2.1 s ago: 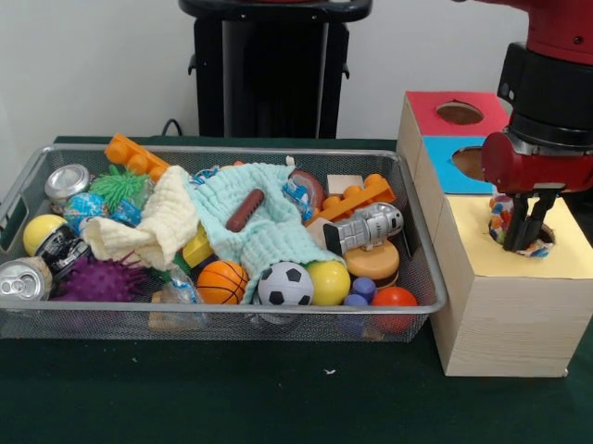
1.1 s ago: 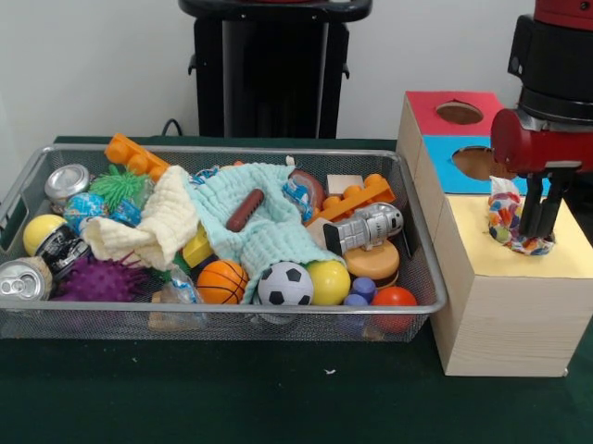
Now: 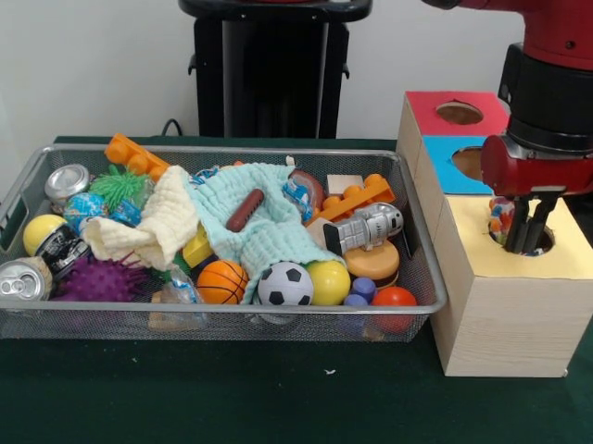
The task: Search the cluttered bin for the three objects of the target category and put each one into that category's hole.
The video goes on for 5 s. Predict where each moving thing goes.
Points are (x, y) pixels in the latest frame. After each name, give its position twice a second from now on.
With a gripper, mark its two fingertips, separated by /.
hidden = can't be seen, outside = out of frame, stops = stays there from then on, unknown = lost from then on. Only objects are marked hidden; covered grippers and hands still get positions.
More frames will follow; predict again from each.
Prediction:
gripper: (515, 252)/(515, 252) (516, 253)/(516, 253) (516, 252)/(516, 252) (513, 248)/(513, 248) (496, 240)/(496, 240) (497, 237)/(497, 237) (491, 261)/(491, 261) (498, 290)/(498, 290) (504, 301)/(504, 301) (503, 298)/(503, 298) (489, 264)/(489, 264)

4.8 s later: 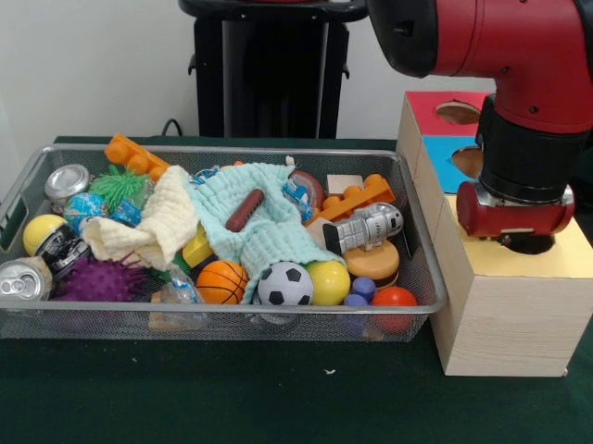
gripper: (489, 280)/(489, 280) (503, 214)/(503, 214) (515, 165)/(515, 165) (506, 179)/(506, 179) (519, 238)/(519, 238) (491, 249)/(491, 249) (462, 225)/(462, 225) (471, 220)/(471, 220) (513, 215)/(513, 215) (520, 219)/(520, 219) (504, 234)/(504, 234)

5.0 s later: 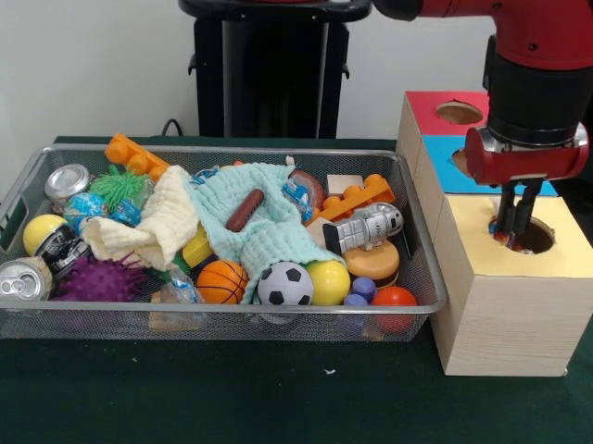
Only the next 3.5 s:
colorful plastic wrapper: (507, 232) (518, 248) (521, 251) hidden hidden hidden (533, 252) (533, 252)
gripper: (505, 233)/(505, 233) (497, 241)/(497, 241) (497, 243)/(497, 243) (495, 258)/(495, 258) (492, 270)/(492, 270) (491, 270)/(491, 270) (501, 225)/(501, 225) (503, 194)/(503, 194)

